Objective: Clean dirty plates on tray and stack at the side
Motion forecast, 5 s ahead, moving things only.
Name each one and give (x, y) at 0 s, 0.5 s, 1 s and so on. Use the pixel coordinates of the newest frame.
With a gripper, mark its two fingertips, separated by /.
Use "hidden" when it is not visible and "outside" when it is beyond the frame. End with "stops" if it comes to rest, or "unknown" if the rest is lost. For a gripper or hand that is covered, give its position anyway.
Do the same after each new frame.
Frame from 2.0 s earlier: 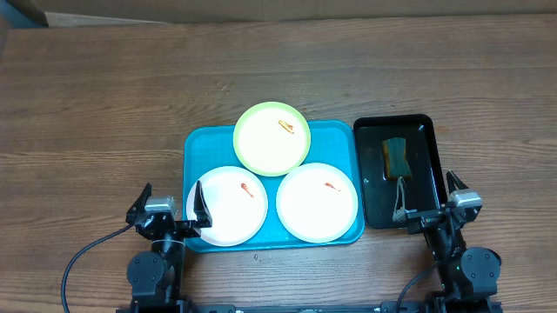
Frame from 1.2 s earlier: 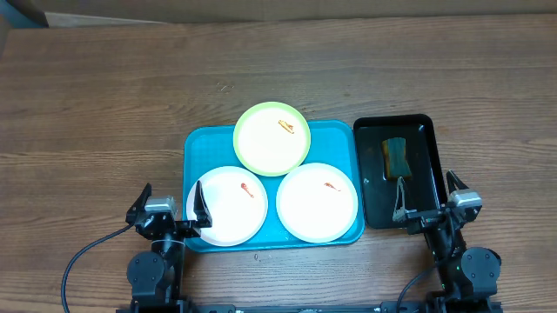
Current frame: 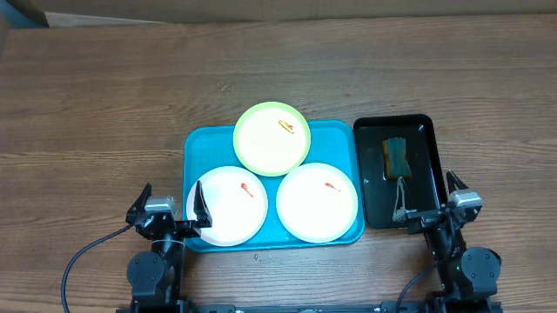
robot's left gripper: (151, 185)/(197, 183) (151, 185)/(198, 183) (151, 185)/(197, 183) (151, 185)/(198, 183) (151, 185)/(197, 183) (151, 185)/(197, 183) (151, 185)/(198, 183) (153, 183)/(200, 183) (169, 181)/(216, 185) (219, 173)/(246, 169) (260, 183)/(300, 188)

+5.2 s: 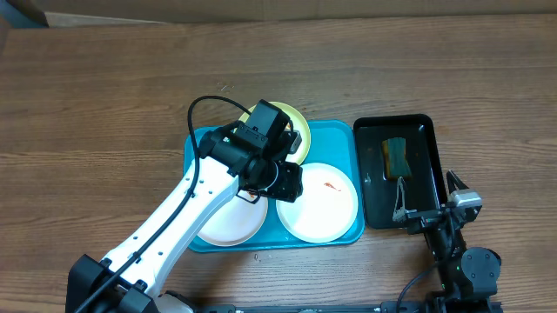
robot's left gripper: (279, 188)/(300, 192) (266, 206)/(285, 205) (276, 218)/(291, 217) (271, 222)/(286, 220) (272, 222)/(288, 219) (274, 213)/(286, 210) (277, 209)/(290, 207) (276, 210)/(290, 208) (275, 209)/(292, 207) stops
robot's right gripper: (401, 179)/(446, 173) (401, 179)/(446, 173) (400, 179)/(445, 173) (403, 173)/(444, 170) (396, 123)/(440, 131) (390, 133)/(426, 140) (392, 153)/(428, 160) (385, 160)/(418, 167) (385, 170)/(410, 175) (387, 160)/(412, 165) (396, 178)/(405, 180)

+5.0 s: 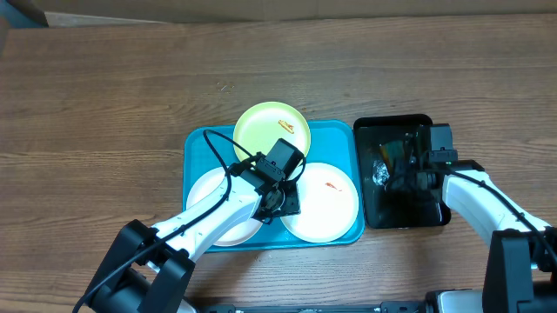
green and yellow sponge: (395, 160) (396, 168) (397, 177) (396, 181) (392, 183) stops
robot's left gripper: (274, 209)/(294, 206) (273, 209)/(295, 205) (273, 209)/(295, 205) (273, 208)/(296, 205) (273, 208)/(296, 205) (273, 208)/(296, 205) (273, 209)/(296, 205) (276, 208)/(293, 205) (281, 211)/(285, 210) (279, 196)/(283, 196) (274, 204)/(287, 205)
robot's right gripper: (396, 178)/(405, 180) (394, 164)/(418, 169) (390, 179)/(413, 185) (384, 171)/(408, 177) (385, 182)/(404, 186) (379, 165)/(405, 169) (385, 170)/(405, 174) (381, 159)/(402, 163) (383, 167)/(406, 171) (382, 180)/(406, 185) (384, 178)/(407, 182)

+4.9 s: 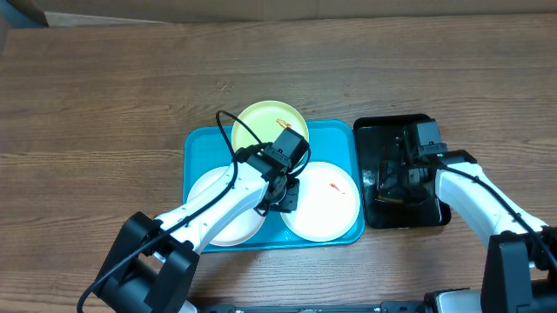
green and yellow sponge: (391, 183) (391, 183) (395, 193) (396, 198) (396, 197) (396, 197) (398, 192) (406, 181) (401, 185) (394, 185) (373, 183)
robot's left gripper: (273, 203)/(286, 204) (273, 214)/(284, 214) (270, 212)/(287, 213) (275, 209)/(288, 209) (280, 205)/(283, 205) (279, 204)/(284, 205) (282, 203)/(282, 203) (280, 203)/(280, 203) (274, 206)/(274, 206) stops
robot's right gripper: (384, 182)/(407, 186) (385, 182)/(406, 186) (384, 195)/(408, 200) (390, 191)/(403, 193) (376, 184)/(415, 193) (386, 189)/(407, 194) (398, 183)/(398, 183) (409, 173)/(409, 173) (399, 175)/(400, 175) (400, 175)/(400, 175) (367, 171)/(367, 171)

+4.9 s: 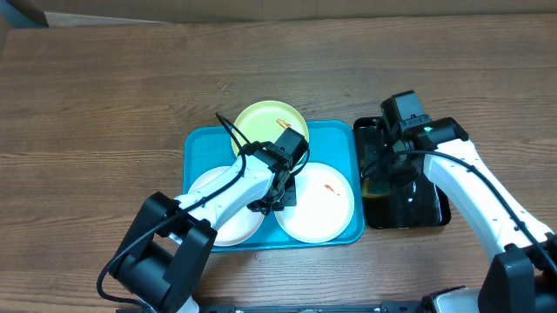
green and yellow sponge: (377, 182) (355, 186) (338, 190) (339, 193) (336, 197) (331, 199) (375, 175) (390, 183) (393, 183) stops
robot's right gripper: (373, 172)/(373, 172) (344, 180)/(344, 180) (341, 180)/(341, 180) (339, 185)/(339, 185) (327, 194)/(327, 194) (319, 192)/(319, 192) (384, 166)/(384, 166) (379, 174)/(405, 176) (380, 171)/(410, 175) (384, 181)/(408, 185) (388, 189)/(400, 191)

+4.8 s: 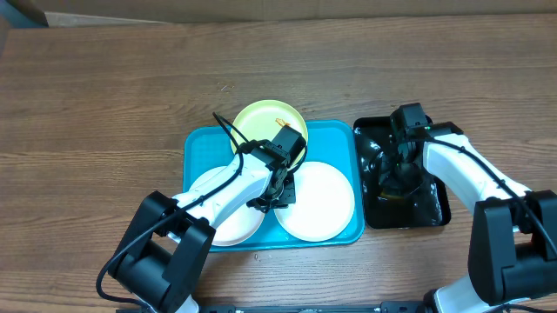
white plate: (314, 202) (314, 202) (314, 202) (315, 201) (318, 201) (321, 201) (321, 201) (320, 200) (317, 199) (313, 180) (337, 131)
green and yellow sponge: (394, 182) (394, 183) (397, 187) (405, 190) stops
robot's left gripper: (270, 203)/(279, 203) (270, 203)/(279, 203) (270, 204)/(281, 203) (274, 203)/(282, 203) (278, 205)/(288, 204) (278, 205)/(290, 204) (281, 203)/(289, 203) (280, 205)/(287, 204) (279, 202)/(279, 202) (272, 178)/(272, 178) (294, 120)/(294, 120)
robot's right gripper: (390, 187)/(398, 189) (385, 173)/(406, 177) (394, 180)/(404, 182) (403, 181)/(419, 185) (398, 165)/(424, 171) (394, 158)/(423, 167) (397, 148)/(434, 166) (397, 148)/(433, 165) (397, 148)/(433, 165) (397, 147)/(433, 165) (433, 126)/(461, 152)

